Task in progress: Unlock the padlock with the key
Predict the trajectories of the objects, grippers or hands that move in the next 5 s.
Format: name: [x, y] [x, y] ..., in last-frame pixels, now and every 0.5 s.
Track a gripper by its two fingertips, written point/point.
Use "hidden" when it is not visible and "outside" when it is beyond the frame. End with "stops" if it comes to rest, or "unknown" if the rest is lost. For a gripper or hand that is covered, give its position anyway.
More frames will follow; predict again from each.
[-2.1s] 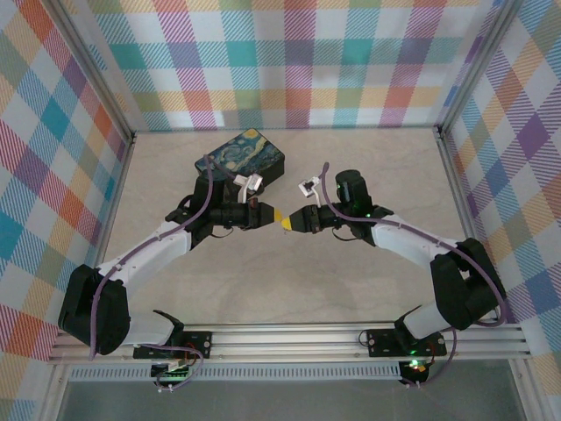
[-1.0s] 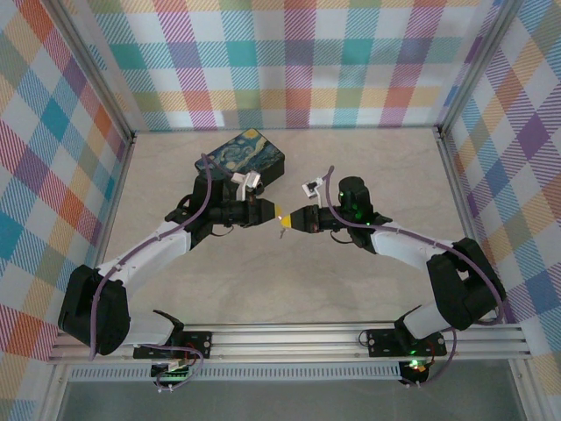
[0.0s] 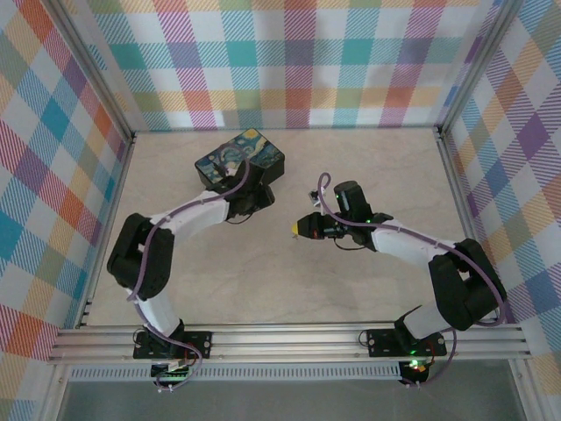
Starry Night patterned box: [240, 168] [240, 168] [240, 167] [239, 166] [238, 166] [238, 168] [238, 168] [227, 192] [214, 209] [213, 208] [210, 202]
small padlock: hidden hidden hidden hidden hidden [258, 186] [258, 186] [250, 209] hidden hidden [238, 221]
robot's left gripper: [254, 203]/[267, 197] [251, 198]/[269, 190] [253, 194]/[266, 188] [255, 190]/[263, 186] [245, 199]/[251, 196] [237, 166]/[259, 166] [231, 178]/[251, 182] [224, 208]/[241, 211] [216, 229]/[238, 230] [222, 252]/[244, 251] [195, 239]/[216, 234]

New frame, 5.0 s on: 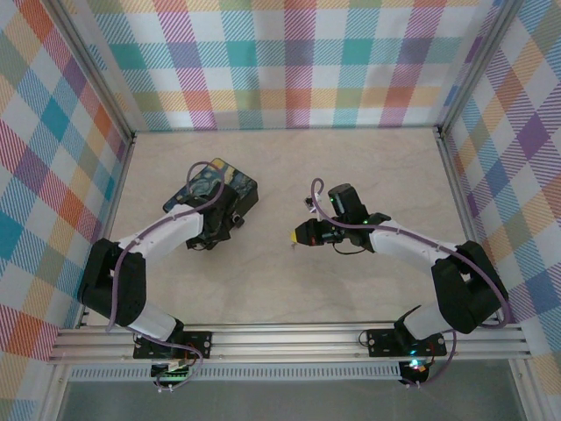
Starry Night patterned box: [210, 202] [210, 201] [210, 200] [210, 200] [210, 198] [209, 197] [209, 196] [212, 200] [221, 205] stops
robot's left gripper: [195, 239]/[217, 234] [211, 238]/[233, 231] [227, 229]/[247, 220] [230, 227]/[244, 219] [228, 224]/[240, 218] [228, 222]/[236, 217] [227, 221]/[233, 218] [231, 223]/[237, 221] [244, 228]/[245, 227] [236, 233]/[253, 228] [239, 233]/[256, 226]

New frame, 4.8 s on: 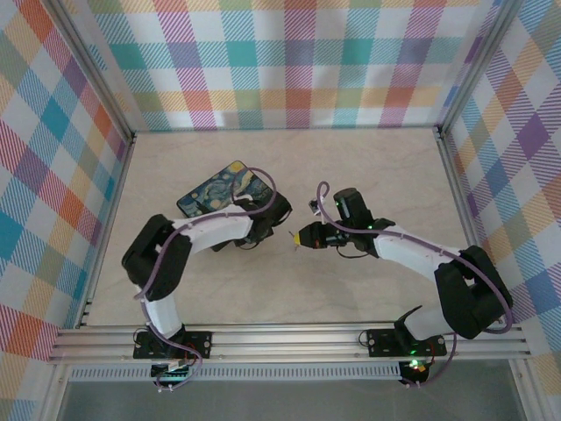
small silver keys: [295, 239] [296, 246] [295, 246] [294, 247] [293, 249] [288, 255] [288, 255] [288, 258] [288, 260] [288, 259] [286, 256]
robot's left gripper: [240, 234]/[257, 228] [238, 229]/[253, 223] [239, 228]/[249, 223] [241, 225]/[247, 223] [246, 229]/[246, 229] [235, 233]/[258, 227] [231, 231]/[251, 222] [235, 228]/[250, 219] [241, 223]/[248, 218] [241, 223]/[247, 219] [243, 226]/[250, 222]
robot's right gripper: [296, 240]/[296, 240] [298, 245]/[298, 245] [295, 246]/[296, 246] [295, 246]/[295, 246] [294, 249]/[294, 249] [289, 255]/[290, 255] stops

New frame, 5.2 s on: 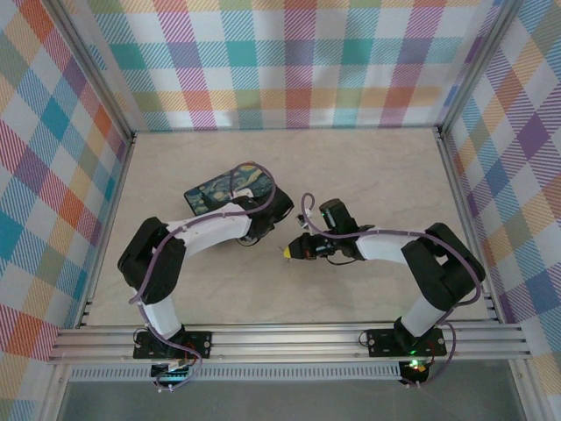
Starry Night patterned box: [231, 202] [237, 210] [239, 212] [238, 213] [238, 213] [238, 212] [236, 212] [235, 211] [233, 211] [232, 211] [229, 210]
small silver keys: [285, 253] [269, 255] [262, 248] [261, 246] [261, 246] [258, 245] [256, 244] [255, 243] [254, 242] [252, 241] [249, 238]
small padlock: hidden hidden [250, 236] [250, 235] [251, 236] [250, 235] [248, 233] [247, 232] [246, 231] [245, 231] [240, 228]
robot's left gripper: [245, 226]/[253, 223] [250, 236]/[258, 234] [248, 237]/[256, 234] [249, 237]/[257, 234] [248, 238]/[256, 234] [247, 236]/[255, 233] [245, 235]/[253, 231] [245, 233]/[253, 229] [245, 235]/[253, 231] [243, 234]/[250, 229] [239, 230]/[246, 225]
robot's right gripper: [285, 254]/[285, 254] [269, 253]/[270, 253] [264, 249]/[264, 249] [260, 246]/[260, 246] [262, 248]/[263, 249] [258, 246]/[258, 246] [256, 245]/[256, 245] [256, 243]/[256, 243] [258, 244]/[258, 244] [253, 243]/[253, 243] [250, 239]/[250, 239]

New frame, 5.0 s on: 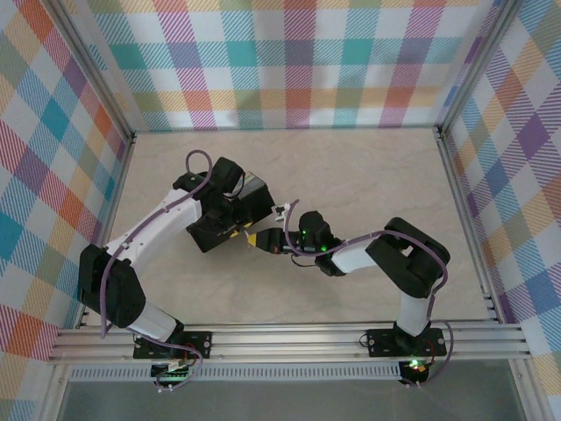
small silver keys: [249, 238] [261, 255] [254, 253] [250, 246] [248, 245] [246, 243] [245, 241] [244, 238] stops
robot's right gripper: [250, 239]/[250, 239] [262, 255]/[263, 255] [256, 251]/[256, 251] [252, 245]/[252, 245] [250, 243]/[251, 243] [248, 241]/[248, 241] [246, 238]/[246, 239] [242, 235]/[242, 235] stops

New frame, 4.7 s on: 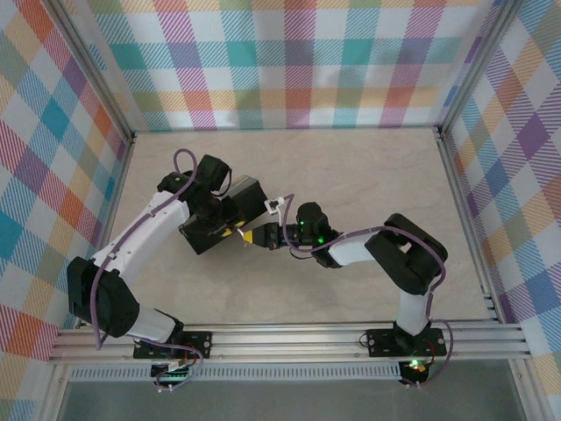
small silver keys: [243, 236] [242, 235] [242, 235] [241, 234] [241, 234] [239, 229] stops
robot's right gripper: [246, 234]/[246, 234] [244, 234]/[244, 234] [240, 235]/[241, 234] [239, 234]/[239, 234] [242, 233]/[242, 232] [238, 226]/[238, 226] [238, 226]/[238, 226] [235, 225]/[237, 224] [254, 219]/[256, 216] [242, 227]/[244, 225] [238, 225]/[240, 223]

